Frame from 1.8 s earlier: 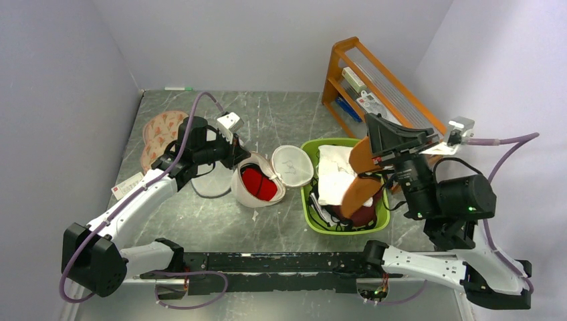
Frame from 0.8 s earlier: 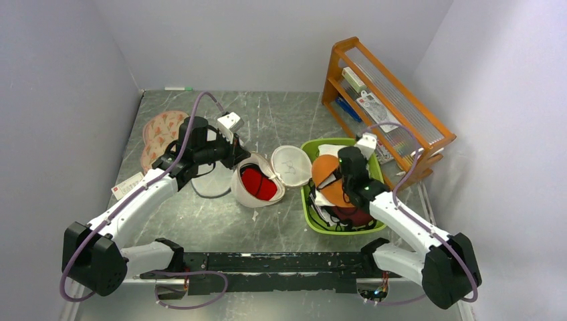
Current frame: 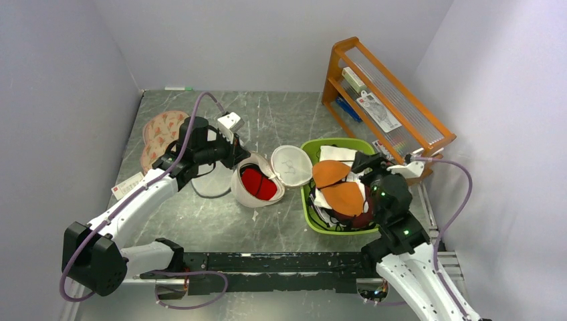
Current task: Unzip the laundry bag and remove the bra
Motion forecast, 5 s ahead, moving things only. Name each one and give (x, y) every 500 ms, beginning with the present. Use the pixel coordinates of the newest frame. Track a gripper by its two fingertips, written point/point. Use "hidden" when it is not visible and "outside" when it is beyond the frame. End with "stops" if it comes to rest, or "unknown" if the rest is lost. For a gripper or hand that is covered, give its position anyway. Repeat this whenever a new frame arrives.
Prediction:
robot's right gripper: (359, 152)/(374, 162) (326, 144)/(351, 147) (328, 173)/(352, 179) (326, 152)/(351, 154) (265, 182)/(277, 173) (246, 174)/(253, 172) (236, 187)/(250, 184) (236, 184)/(249, 182) (248, 174)/(248, 173) (253, 178)/(259, 177) (257, 174)/(270, 170)

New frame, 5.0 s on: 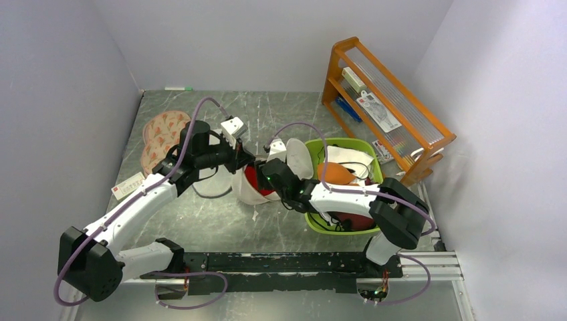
red bra with black straps: (259, 179) (261, 179) (261, 177) (261, 175) (272, 170) (289, 160) (328, 155) (332, 170) (328, 179) (330, 176) (325, 179)
robot's right gripper: (257, 174)/(271, 170) (255, 179)/(273, 172) (262, 170)/(265, 169) (263, 165)/(264, 165) (277, 153)/(277, 153) (300, 135)/(300, 135) (339, 123)/(340, 123) (348, 148)/(348, 148) (345, 167)/(346, 167) (347, 161)/(350, 163) (317, 154)/(334, 153)

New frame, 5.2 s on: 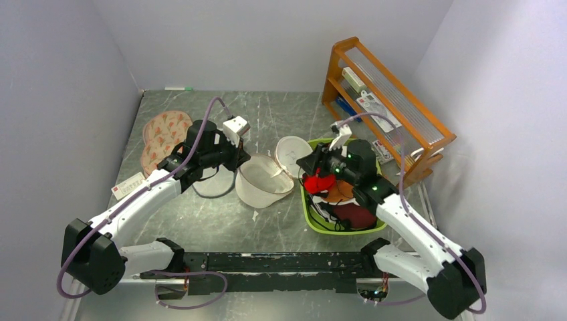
red bra with black straps: (322, 180) (332, 187) (335, 186) (330, 182) stops
cream mesh laundry bag with round lid: (274, 172) (274, 172) (272, 173) (271, 173) (269, 173) (267, 172) (269, 168) (272, 163) (267, 170) (263, 178) (262, 180)
robot's left gripper: (250, 157)/(250, 157) (250, 156)/(250, 156) (247, 155)/(247, 155) (245, 154)/(245, 154) (243, 153)/(243, 153) (243, 153)/(243, 153) (243, 154)/(244, 155) (235, 145)/(249, 155) (208, 135)/(226, 143) (200, 132)/(220, 138) (202, 131)/(225, 139)
robot's right gripper: (298, 160)/(306, 158) (321, 181)/(326, 182) (319, 170)/(334, 173) (308, 155)/(329, 156) (298, 149)/(317, 151) (297, 157)/(305, 157) (304, 147)/(304, 147) (298, 127)/(299, 126) (262, 161)/(263, 161) (241, 196)/(247, 192) (252, 178)/(271, 168)

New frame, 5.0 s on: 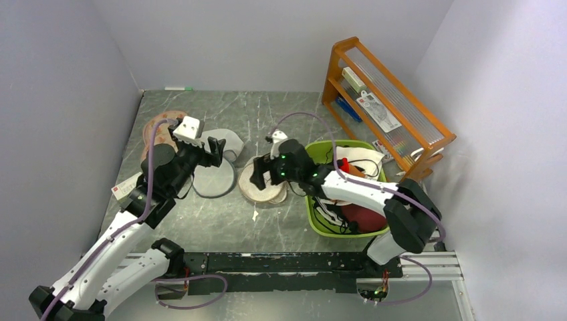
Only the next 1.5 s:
robot's left gripper: (202, 131)/(225, 139) (212, 136)/(236, 145) (199, 125)/(225, 134) (152, 88)/(186, 103)
robot's right gripper: (251, 179)/(270, 169) (318, 138)/(345, 134) (408, 146)/(443, 145) (434, 147)/(471, 150)

